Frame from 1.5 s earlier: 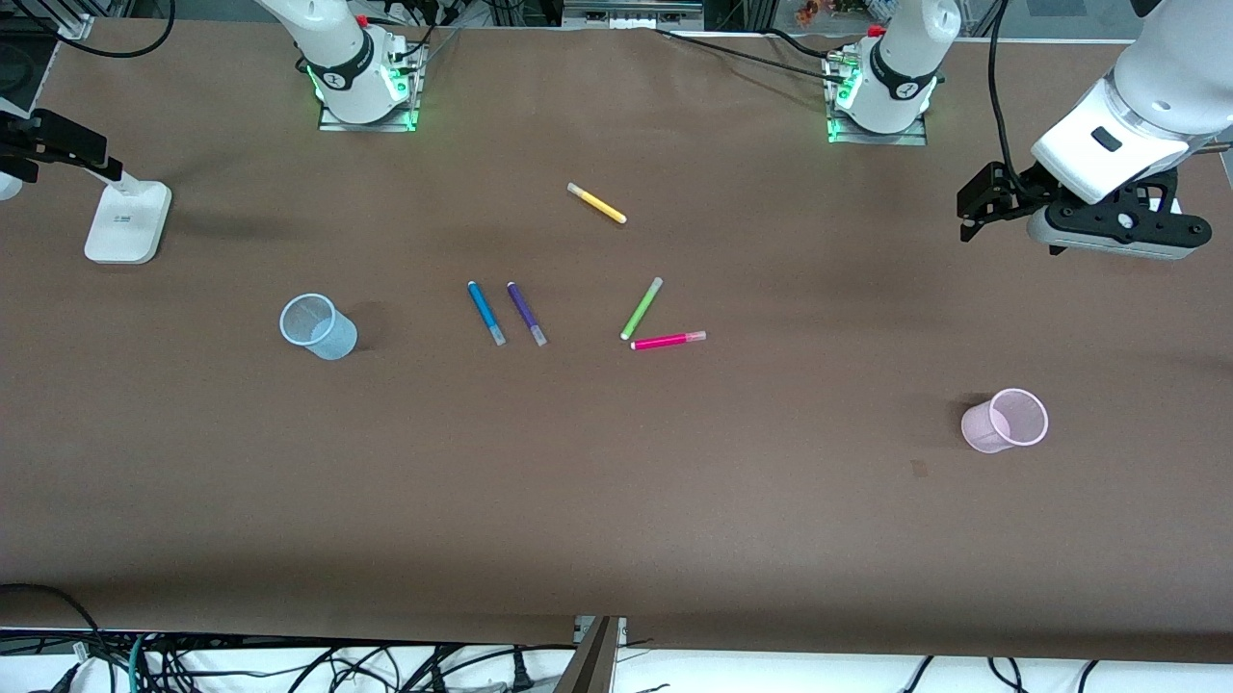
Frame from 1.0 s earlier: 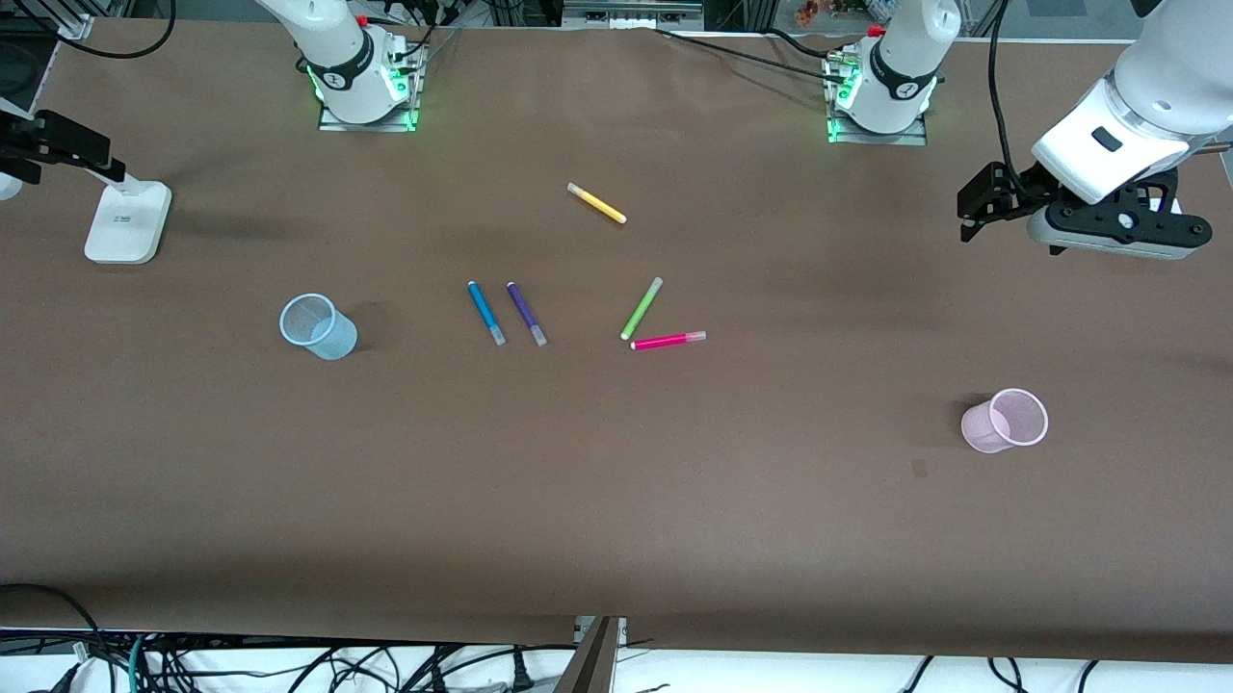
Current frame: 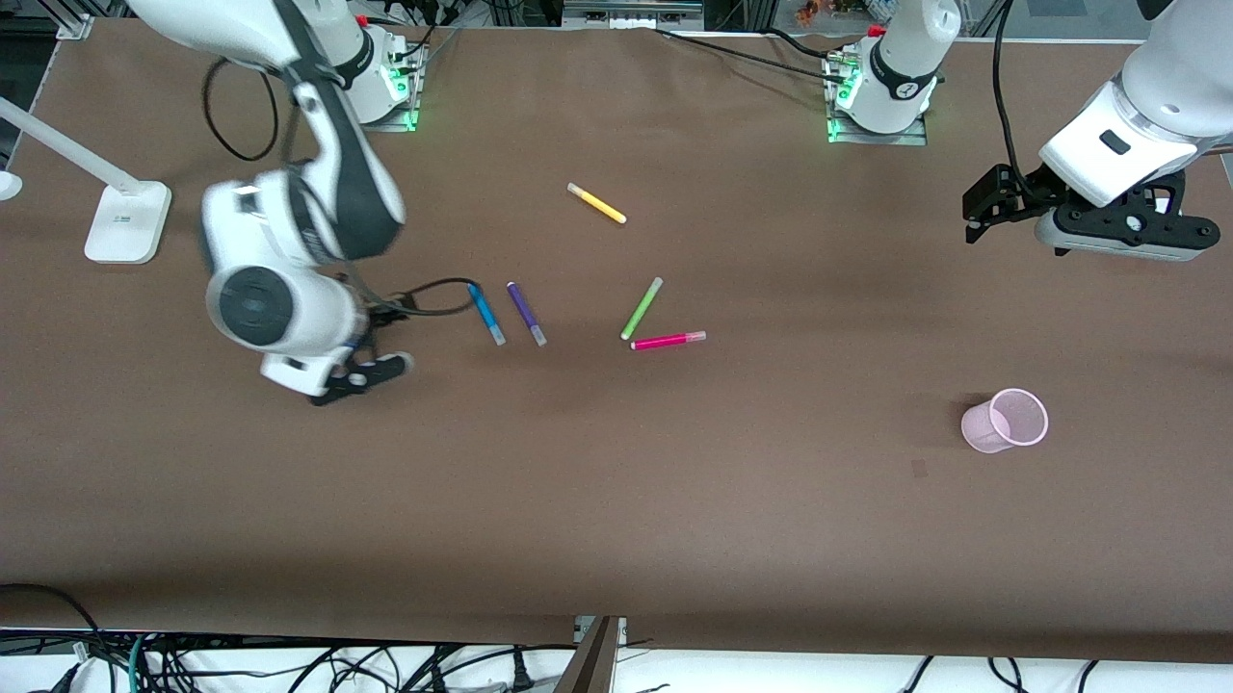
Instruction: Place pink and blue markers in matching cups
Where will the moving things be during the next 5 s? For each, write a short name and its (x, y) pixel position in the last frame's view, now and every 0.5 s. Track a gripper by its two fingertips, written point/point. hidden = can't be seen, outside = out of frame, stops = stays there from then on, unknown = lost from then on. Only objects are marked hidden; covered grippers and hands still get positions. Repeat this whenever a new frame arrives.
blue marker: (485, 312) hidden hidden hidden hidden hidden hidden hidden (314, 314) stops
robot's left gripper: (970, 236)/(1051, 247) (969, 236)/(1050, 247) (969, 236)/(1050, 247) (954, 246)/(1031, 257) (952, 246)/(1029, 257) (947, 245)/(1022, 256) (948, 246)/(1023, 257) (935, 242)/(1010, 257) (807, 246)/(867, 282) (704, 298)/(741, 344) (674, 311)/(699, 358)
robot's right gripper: (340, 335)/(398, 314) (447, 360)/(495, 338) (453, 356)/(499, 336) (467, 346)/(504, 329) (481, 341)/(489, 337) (427, 358)/(434, 352) (381, 345)/(387, 337) (347, 333)/(349, 323) (337, 321)/(337, 311) (319, 316)/(318, 306) (325, 318)/(323, 308)

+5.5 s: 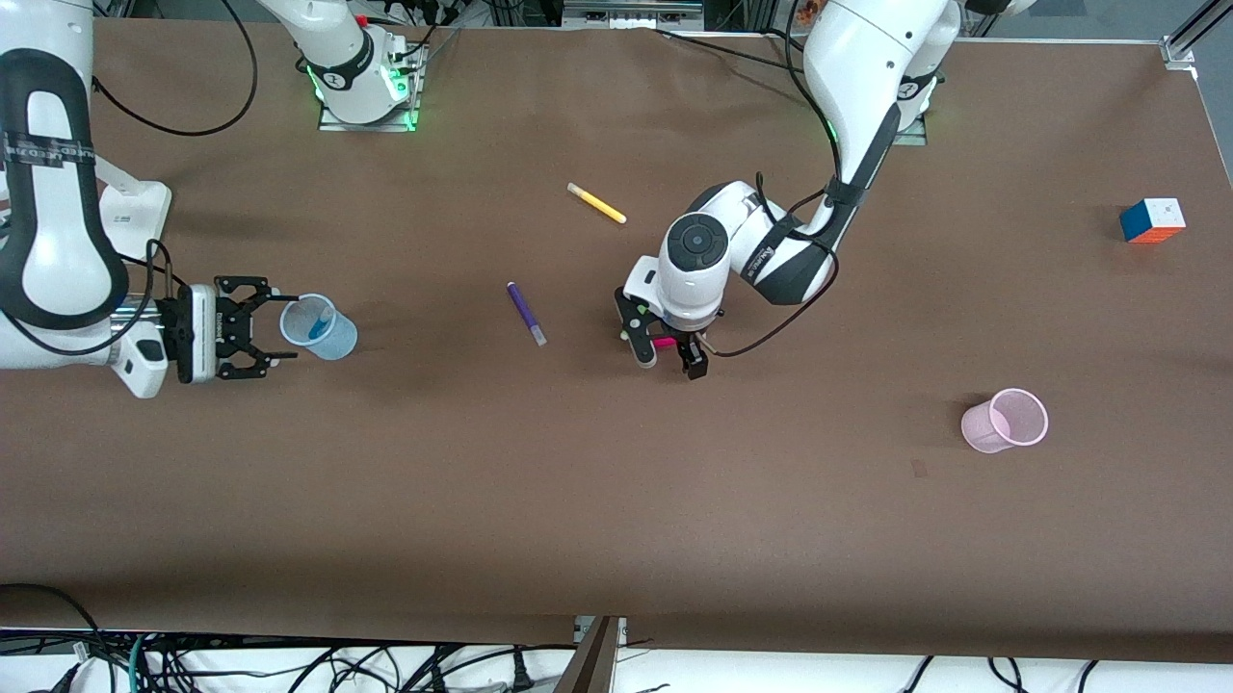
pink marker: (667, 341) (667, 341) (667, 341) (667, 341) (700, 349) (834, 355) (933, 383) (1021, 412) (1014, 418) (1005, 420) (1002, 422)
robot's left gripper: (670, 322)/(688, 367) (671, 322)/(687, 366) (666, 313)/(680, 357) (667, 326)/(675, 352) (697, 346)/(702, 357) (838, 336)/(849, 347) (948, 350)/(959, 361) (1016, 405)/(1026, 419) (1008, 416)/(1015, 430) (998, 412)/(1004, 425) (999, 398)/(1018, 443)
robot's right gripper: (295, 352)/(296, 301) (243, 354)/(271, 312) (232, 321)/(288, 311) (129, 253)/(204, 249) (51, 184)/(135, 186) (66, 185)/(147, 188) stops

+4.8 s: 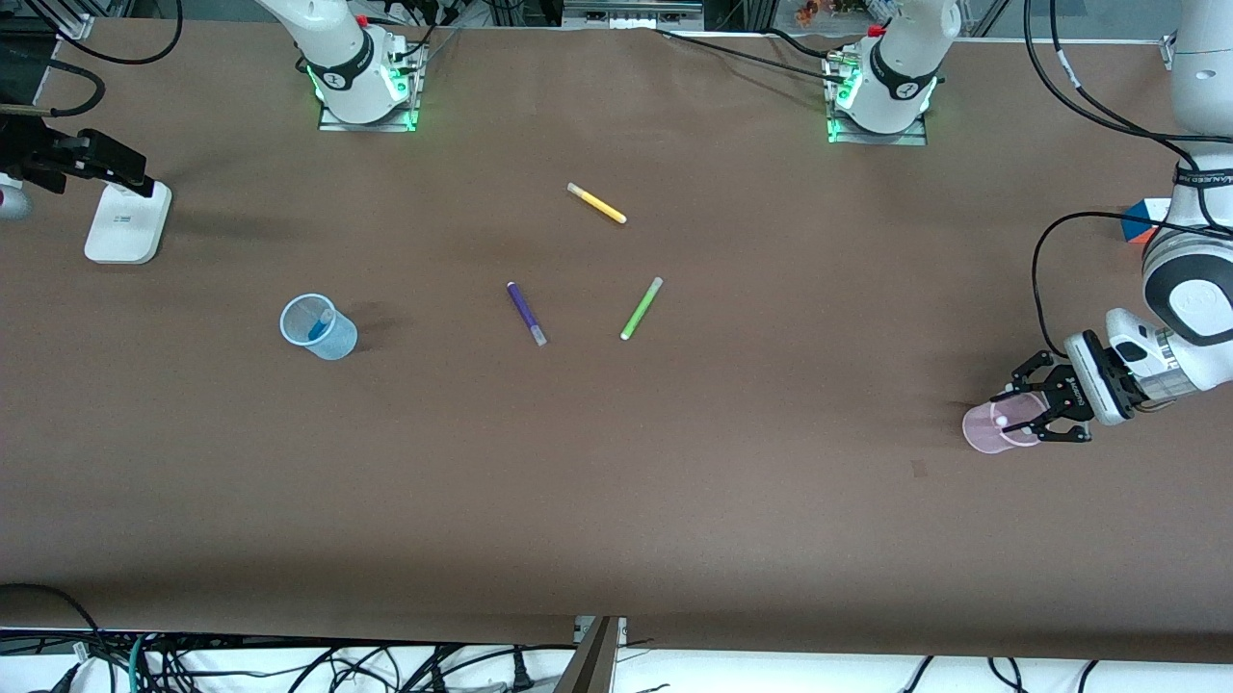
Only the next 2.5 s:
robot's left gripper: (995, 405)/(1006, 431) (1033, 386)/(1061, 445) (1058, 286)/(1108, 336) (951, 240)/(1022, 265) (913, 226)/(988, 238) (921, 205)/(998, 217)

